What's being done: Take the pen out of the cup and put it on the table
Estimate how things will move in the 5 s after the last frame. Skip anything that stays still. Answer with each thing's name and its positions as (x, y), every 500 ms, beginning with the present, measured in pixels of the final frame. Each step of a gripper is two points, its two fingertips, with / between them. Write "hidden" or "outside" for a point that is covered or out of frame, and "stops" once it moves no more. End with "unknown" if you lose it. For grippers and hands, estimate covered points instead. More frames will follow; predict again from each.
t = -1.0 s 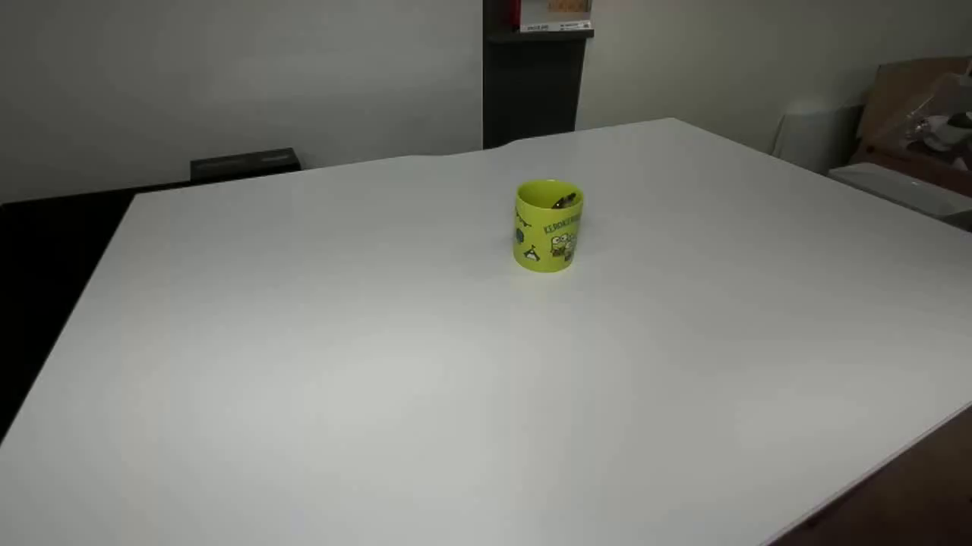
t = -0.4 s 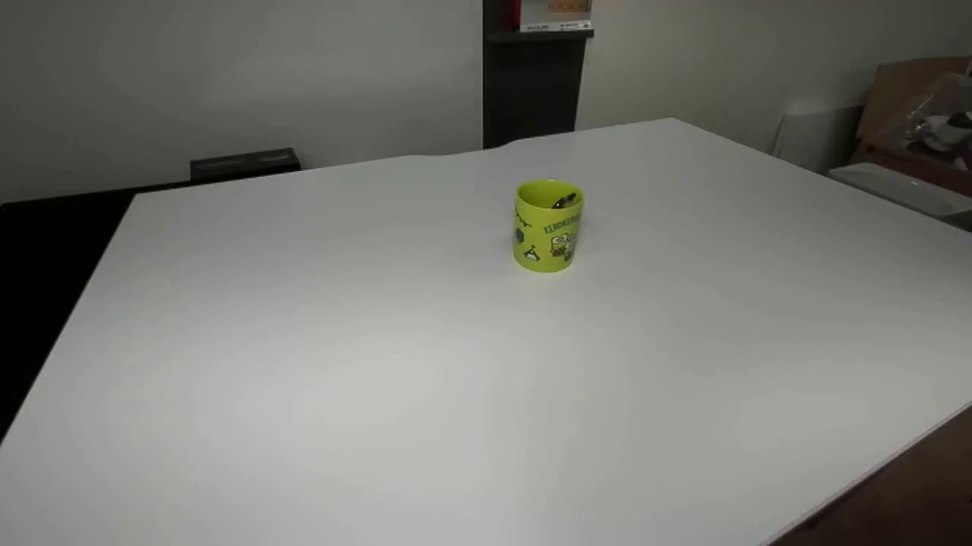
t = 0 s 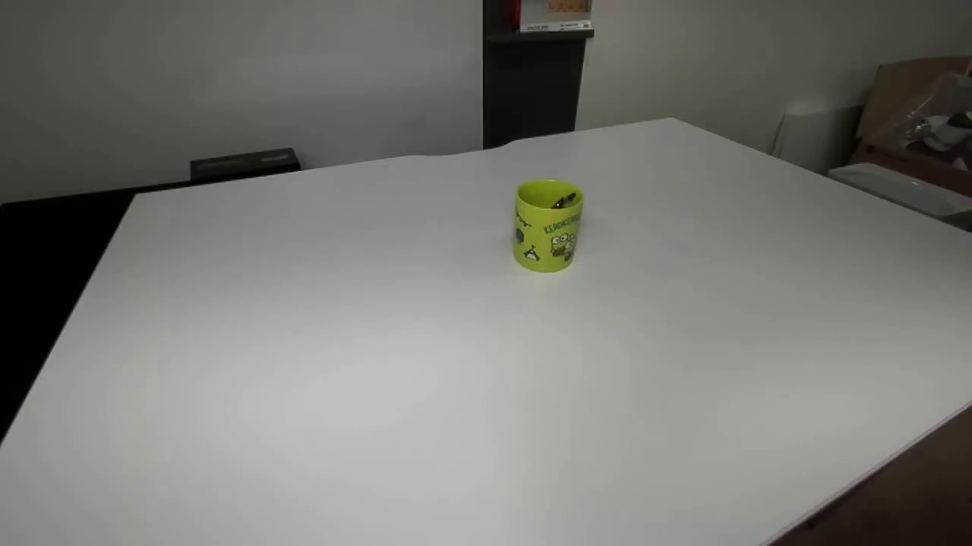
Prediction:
gripper: outside outside (682, 26)/(621, 48) (643, 53)/(583, 74) (621, 84)/(566, 112) (612, 115)/(558, 149) (604, 148)/(552, 183) (609, 170)/(557, 203) (605, 186)/(563, 211) (587, 198)/(572, 207) (576, 193)/(570, 196)

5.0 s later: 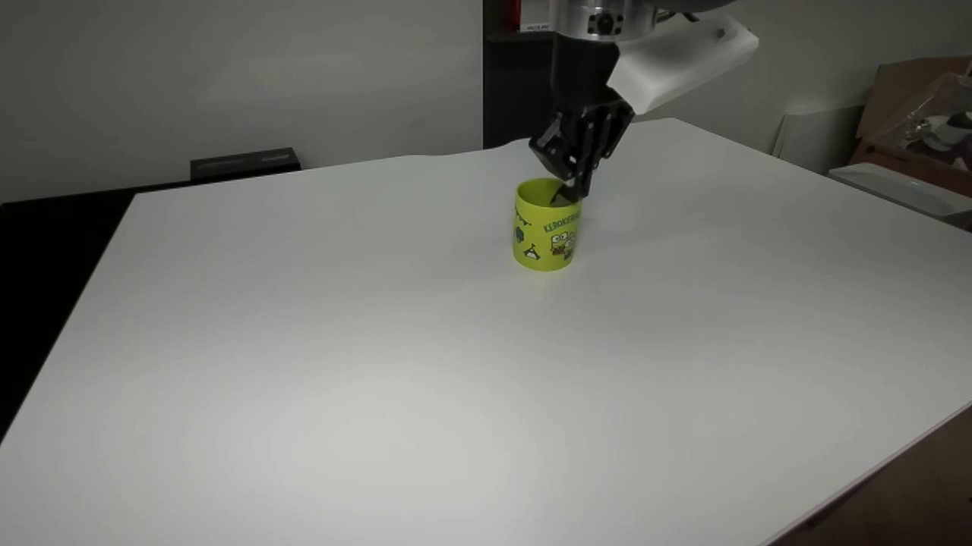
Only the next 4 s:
black and clear pen: (550, 218) (551, 158) (606, 113) (688, 76) (663, 111) (641, 134) (615, 171) (617, 202) (621, 212)
gripper: (576, 193)/(570, 196) (572, 144)/(565, 147) (610, 34)/(603, 38) (726, 27)/(718, 33) (698, 98)/(690, 102) (676, 122)/(670, 123) (646, 165)/(640, 165) (654, 196)/(649, 197) (659, 210)/(645, 211)

